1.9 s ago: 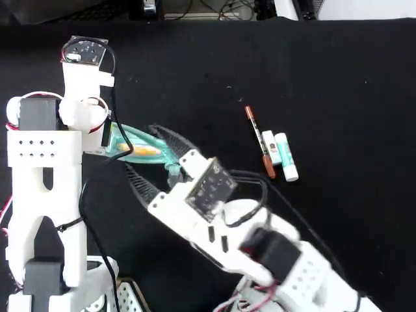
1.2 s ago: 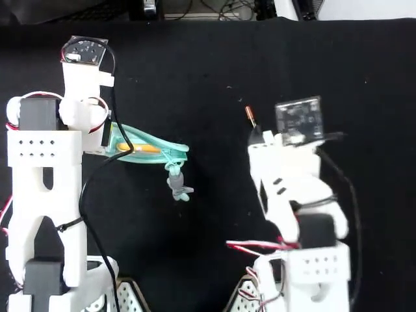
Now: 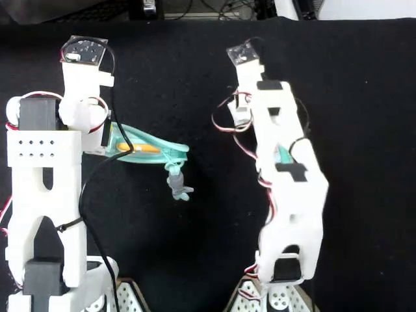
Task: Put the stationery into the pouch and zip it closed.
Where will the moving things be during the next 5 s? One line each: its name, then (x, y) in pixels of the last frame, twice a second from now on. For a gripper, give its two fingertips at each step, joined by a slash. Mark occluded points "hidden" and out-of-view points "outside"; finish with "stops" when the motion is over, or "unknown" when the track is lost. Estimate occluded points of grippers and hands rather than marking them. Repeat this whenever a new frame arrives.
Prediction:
brown capped marker: hidden hidden hidden hidden (163, 125) (162, 128) (151, 122) (140, 138) (133, 150) stops
right gripper: (247, 130)/(266, 125) (250, 125)/(259, 122) (265, 88)/(274, 86) (199, 103)/(210, 94) (146, 116)/(160, 102) (147, 118)/(163, 107) (136, 110)/(154, 98) (135, 122)/(156, 107) (166, 106)/(226, 66) (269, 133)/(306, 130) (265, 137)/(293, 132)

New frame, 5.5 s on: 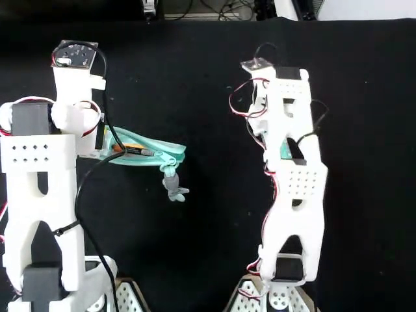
white eraser: hidden hidden (265, 124) (217, 145) (179, 158) (142, 170) (150, 149) (129, 138) (133, 141) (137, 143) (138, 145)
right gripper: (261, 140)/(280, 135) (262, 137)/(276, 133) (257, 115)/(271, 110) (201, 139)/(217, 126) (164, 158)/(178, 142) (131, 174)/(143, 159) (140, 154)/(154, 138) (116, 140)/(129, 123) (121, 143)/(133, 127) (125, 146)/(138, 130) (153, 144)/(168, 131)

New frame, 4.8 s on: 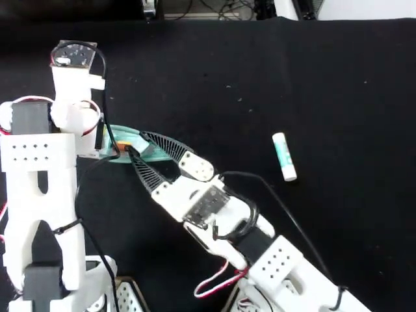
white eraser: (140, 144) (134, 146) (129, 147) (126, 148) stops
green and white glue stick: (285, 157) hidden hidden hidden hidden (286, 150) (289, 145) (247, 136) (187, 145) (154, 155) (140, 157)
right gripper: (128, 148)/(140, 133) (190, 140)/(210, 129) (253, 132)/(280, 126) (288, 129)/(317, 125) (282, 134)/(305, 130) (277, 139)/(293, 134) (278, 131)/(294, 126) (231, 128)/(250, 114) (170, 143)/(187, 124) (137, 156)/(151, 137) (124, 159)/(137, 141)

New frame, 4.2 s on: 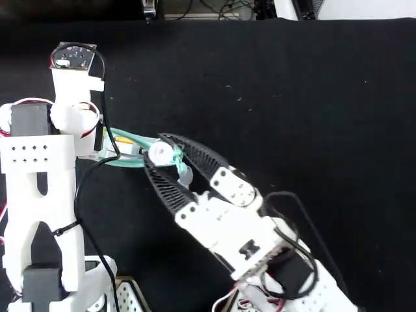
green and white glue stick: (162, 154) (148, 156) (135, 158) (126, 161) (127, 154) (125, 149) stops
right gripper: (144, 153)/(159, 135) (131, 157)/(146, 139) (118, 161)/(132, 142) (111, 165)/(122, 147) (156, 138)/(186, 110) (186, 152)/(220, 119) (187, 174)/(209, 146) (184, 172)/(198, 152) (181, 169)/(187, 158) (179, 169)/(185, 158) (179, 169)/(188, 156)

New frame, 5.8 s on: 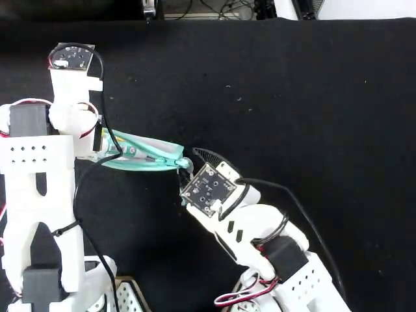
teal mesh zipper pouch: (132, 151) (132, 151) (132, 151) (133, 133) (128, 123) (127, 124) (124, 133) (124, 133) (125, 127) (124, 131) (119, 128)
green and white glue stick: (125, 149) (125, 149) (125, 149) (128, 141) (132, 138) (136, 140) (122, 126) (122, 125) (127, 120) (129, 121) hidden
orange pen: (125, 141) (125, 141) (125, 141) (133, 130) hidden hidden hidden hidden hidden hidden hidden
left gripper: (98, 141)/(103, 135) (98, 141)/(103, 135) (98, 141)/(103, 135) (81, 120)/(103, 108) (52, 128)/(94, 112) (65, 146)/(112, 138) (55, 137)/(101, 122) (103, 162)/(148, 174) (83, 145)/(130, 145) (84, 137)/(129, 143) (96, 138)/(114, 138)
right gripper: (179, 170)/(193, 149) (176, 169)/(186, 154) (178, 165)/(184, 152) (170, 142)/(175, 131) (157, 115)/(162, 103) (151, 102)/(157, 90) (127, 129)/(131, 118) stops

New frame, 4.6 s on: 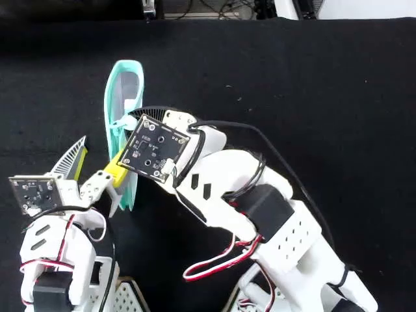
teal mesh zipper pouch: (124, 133) (118, 127) stops
left gripper: (86, 136)/(129, 144) (99, 138)/(110, 136) stops
right gripper: (125, 125)/(129, 114) (125, 127)/(129, 116) (119, 133)/(122, 119) (117, 134)/(120, 119) (117, 133)/(121, 116) (115, 132)/(122, 115) (116, 133)/(123, 121) stops

